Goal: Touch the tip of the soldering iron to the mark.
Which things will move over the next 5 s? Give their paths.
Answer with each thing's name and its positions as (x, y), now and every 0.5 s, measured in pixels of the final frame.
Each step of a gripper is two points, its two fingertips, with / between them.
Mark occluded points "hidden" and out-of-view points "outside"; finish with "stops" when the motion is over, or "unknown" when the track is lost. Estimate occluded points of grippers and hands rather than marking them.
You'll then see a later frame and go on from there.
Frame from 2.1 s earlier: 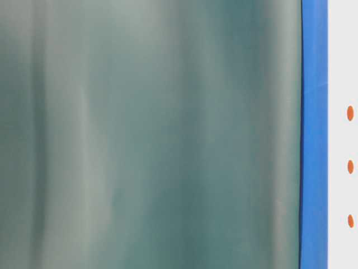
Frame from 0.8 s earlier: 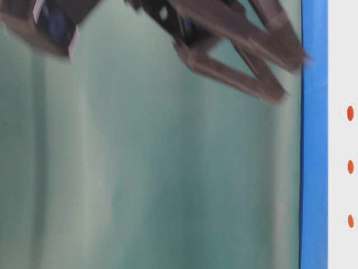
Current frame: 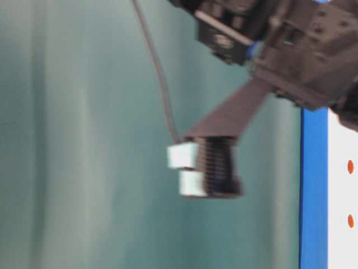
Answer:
red-handled soldering iron: hidden hidden hidden hidden hidden (274, 149) (248, 140) (238, 134) (242, 124) (252, 106) (253, 103)
black robot gripper: outside outside outside outside outside (296, 123)/(289, 127) (263, 124)/(257, 125) (250, 120)/(246, 122) (254, 111)/(250, 112) (262, 92)/(258, 94) (263, 89)/(259, 92)

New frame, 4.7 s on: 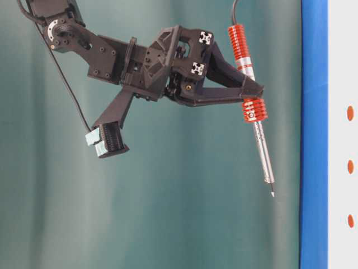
red-handled soldering iron: (253, 104) (253, 103) (288, 117) (315, 126) (326, 129) (325, 129) (324, 128) (325, 128) (319, 129) (287, 126) (265, 108)
black robot gripper: (263, 90)/(259, 92) (263, 89)/(259, 91) (299, 103)/(294, 104) (327, 112)/(322, 113) (337, 114)/(331, 115) (336, 113)/(331, 115) (336, 113)/(331, 115) (337, 113)/(331, 115) (331, 114)/(325, 115) (299, 112)/(293, 114) (276, 93)/(271, 96)

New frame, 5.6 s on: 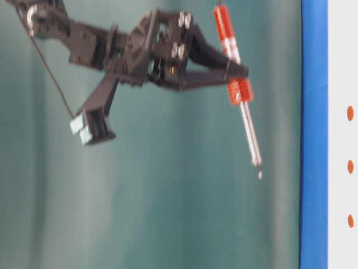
red-handled soldering iron: (239, 86) (254, 81) (269, 75) (284, 70) (297, 72) (309, 75) (322, 77) (323, 78) (323, 79) (302, 78) (263, 76)
black robot gripper: (248, 71)/(244, 73) (264, 65)/(260, 68) (279, 60)/(275, 63) (294, 54)/(290, 58) (307, 56)/(303, 60) (320, 58)/(315, 62) (333, 61)/(328, 64) (335, 61)/(329, 65) (336, 62)/(330, 66) (314, 62)/(308, 65) (274, 61)/(269, 64)

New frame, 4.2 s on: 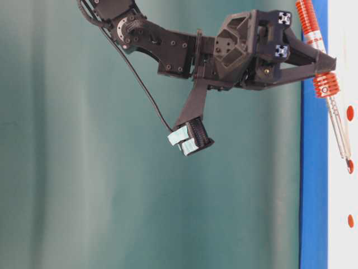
red-handled soldering iron: (324, 79) (285, 77) (246, 75) (235, 62) (243, 41) (251, 20) (298, 20) (322, 21) stops
black robot gripper: (336, 63)/(331, 66) (297, 61)/(292, 65) (257, 60)/(253, 63) (245, 47)/(241, 50) (253, 26)/(249, 29) (261, 4)/(257, 8) (307, 3)/(303, 7) (334, 4)/(329, 7) stops

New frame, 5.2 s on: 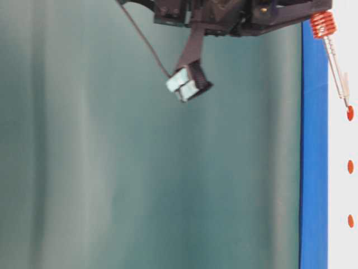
red-handled soldering iron: (321, 19) (281, 23) (241, 27) (230, 10) (250, 2) (274, 0) (287, 69) hidden hidden hidden hidden
black robot gripper: (332, 2)/(327, 6) (292, 7)/(287, 10) (252, 11)/(247, 14) (242, 0)/(237, 0) outside outside (315, 61)/(307, 65) outside outside outside outside

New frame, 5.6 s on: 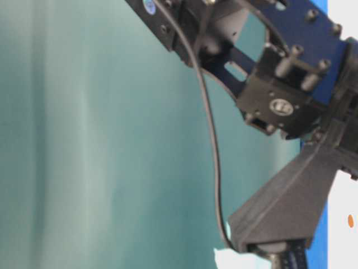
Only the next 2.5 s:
black robot gripper: outside outside outside (329, 122)/(314, 129) (295, 135)/(286, 141) (234, 107)/(226, 113)

